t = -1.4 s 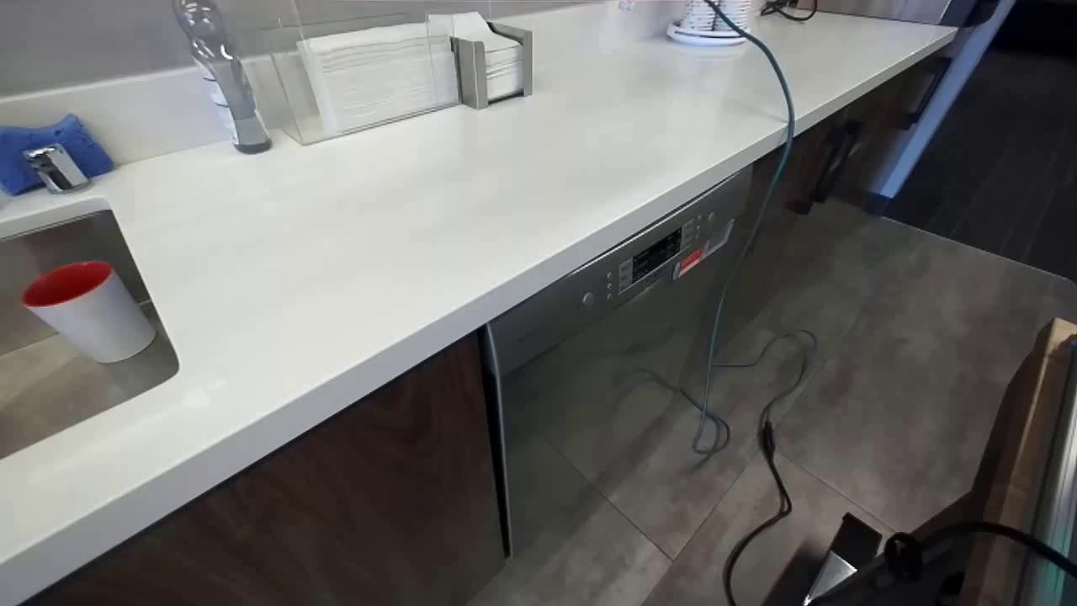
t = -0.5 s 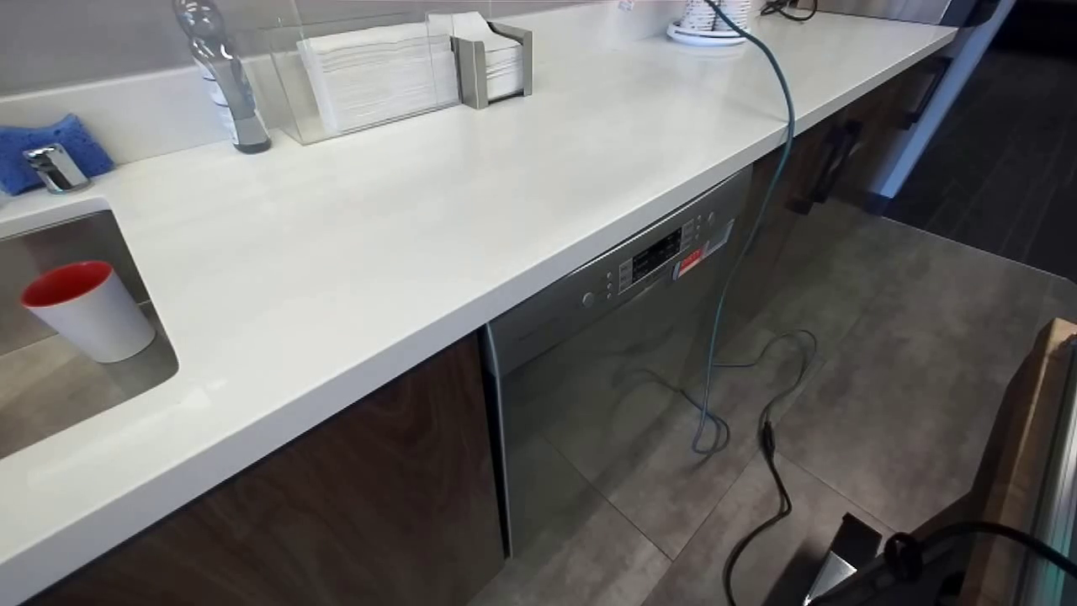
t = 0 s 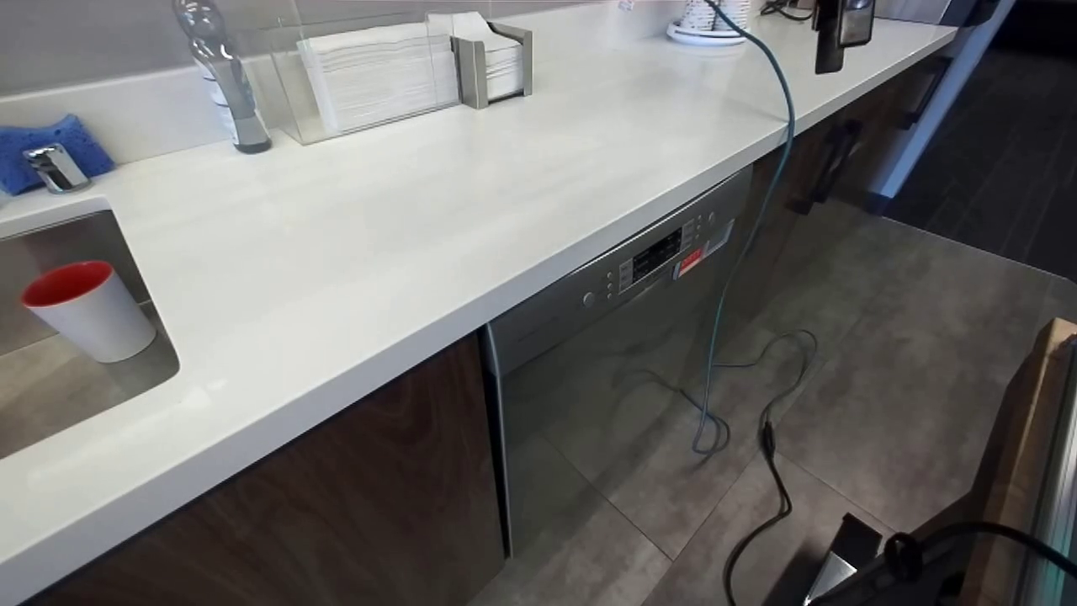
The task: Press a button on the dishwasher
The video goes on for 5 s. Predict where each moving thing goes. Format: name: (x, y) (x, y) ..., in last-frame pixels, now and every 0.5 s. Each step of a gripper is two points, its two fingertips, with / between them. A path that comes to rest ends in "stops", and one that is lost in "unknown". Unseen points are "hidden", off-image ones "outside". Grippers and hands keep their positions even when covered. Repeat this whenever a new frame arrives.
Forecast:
gripper: (833, 72)/(853, 49) (840, 80)/(858, 57) (803, 200)/(812, 203) (771, 250)/(771, 274) (747, 254)/(736, 278) (717, 267)/(705, 288) (689, 275)/(672, 292) (691, 278)/(670, 295) (682, 287)/(660, 304) (654, 294)/(643, 301) (636, 298)/(636, 298)

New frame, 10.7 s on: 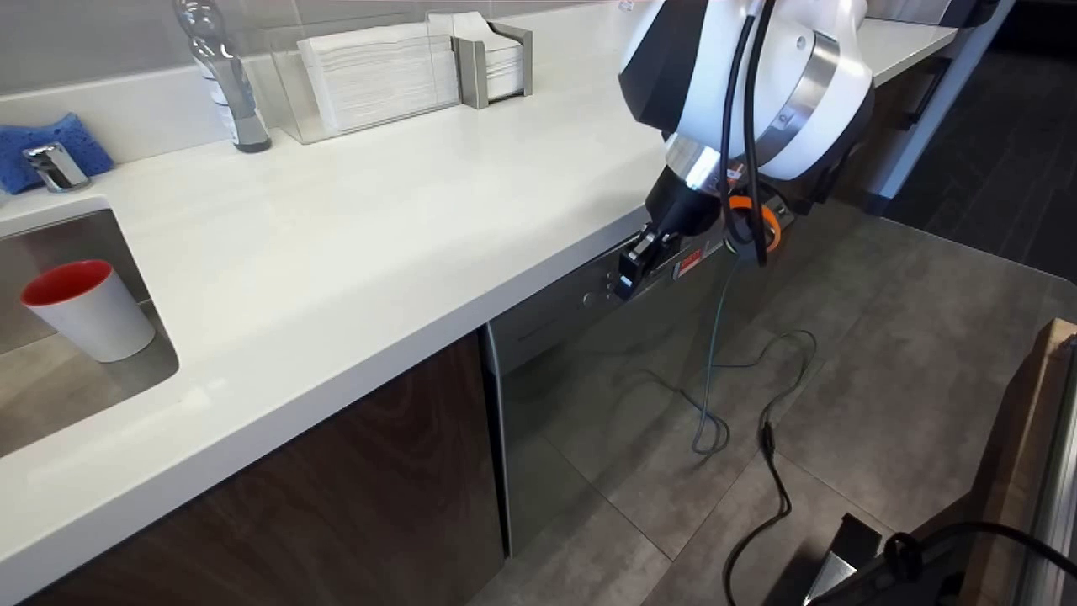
gripper: (623, 295)/(623, 295) (622, 292)/(621, 292) (621, 292)/(621, 292) (619, 293)/(619, 293) (619, 292)/(619, 293) (619, 290)/(618, 290) (619, 290)/(618, 290) (631, 294)/(631, 294) (655, 303)/(645, 313) (678, 275)/(657, 303) (692, 239)/(668, 270)

